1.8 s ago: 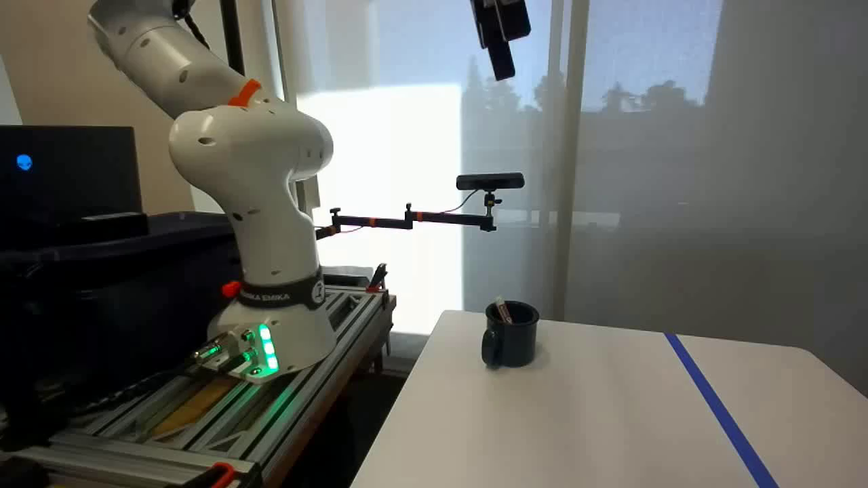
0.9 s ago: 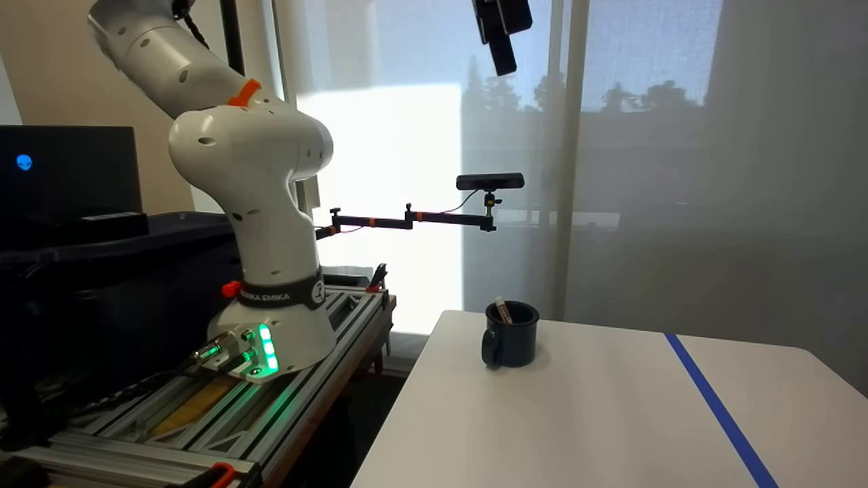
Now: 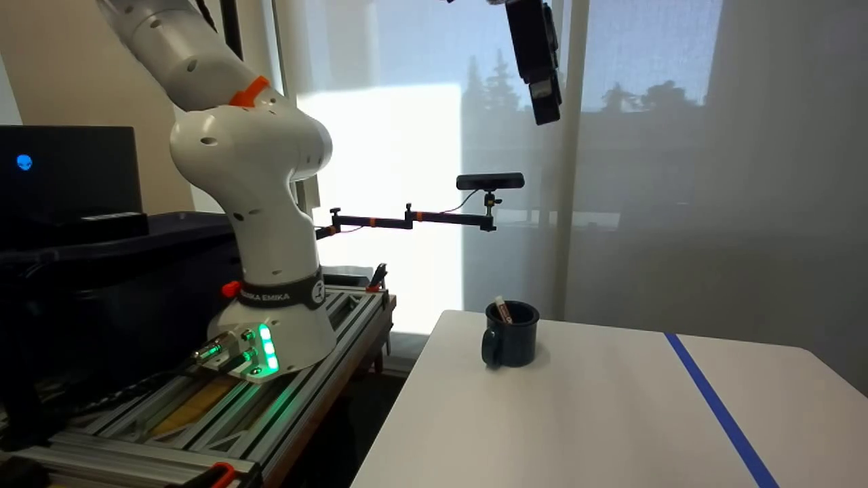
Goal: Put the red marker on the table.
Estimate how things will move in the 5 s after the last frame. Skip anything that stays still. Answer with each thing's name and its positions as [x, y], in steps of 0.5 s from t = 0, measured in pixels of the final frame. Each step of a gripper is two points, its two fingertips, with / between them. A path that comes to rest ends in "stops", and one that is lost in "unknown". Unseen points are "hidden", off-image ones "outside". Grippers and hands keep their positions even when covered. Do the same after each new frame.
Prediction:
gripper: [549, 122]/[551, 109] [556, 161]/[577, 124] [552, 194]/[587, 151] [547, 225]/[587, 187] [529, 252]/[569, 222] [517, 272]/[556, 246] [514, 294]/[552, 271] [510, 301]/[547, 279] [496, 304]/[531, 285] [497, 302]/[520, 291] [498, 302]/[518, 292]

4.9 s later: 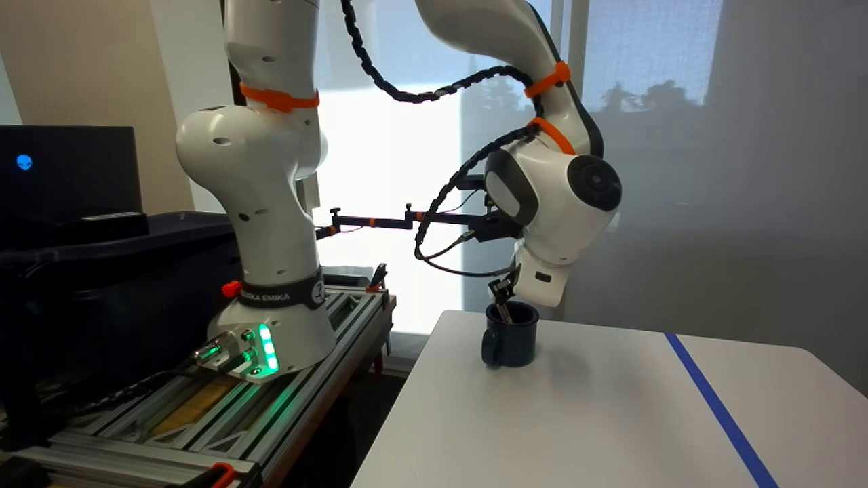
red marker: [511, 325] [512, 326] [512, 326] [513, 327] [514, 327] [515, 327] [530, 301] [554, 282] [583, 314] [586, 358] [574, 399]
gripper: [498, 302]/[519, 291] [498, 305]/[516, 296] [500, 311]/[516, 303] [501, 312]/[517, 305] [499, 311]/[511, 306] [501, 308]/[509, 305] [513, 285]/[522, 281] [536, 264]/[545, 261] [566, 287]/[577, 283] [571, 334]/[583, 332] [556, 371]/[568, 370]

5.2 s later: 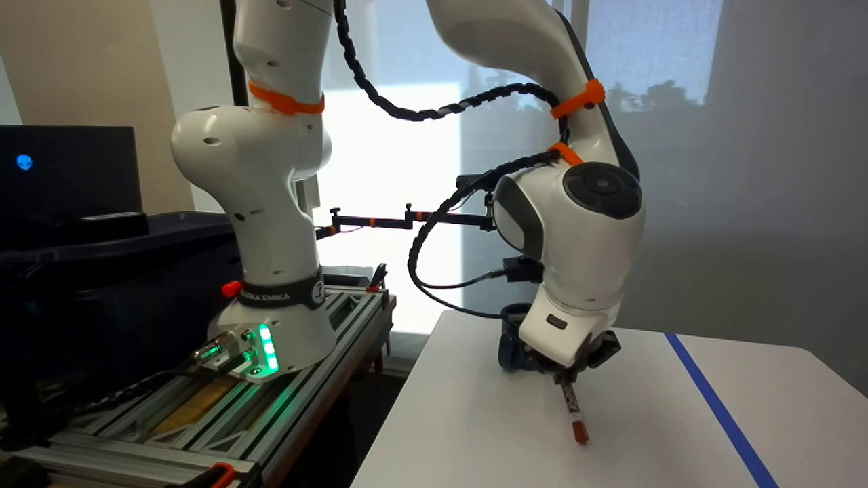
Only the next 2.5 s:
gripper: [555, 378]/[567, 377] [551, 385]/[568, 381] [546, 381]/[590, 364] [544, 362]/[577, 333] [573, 334]/[583, 304] [579, 324]/[584, 296]

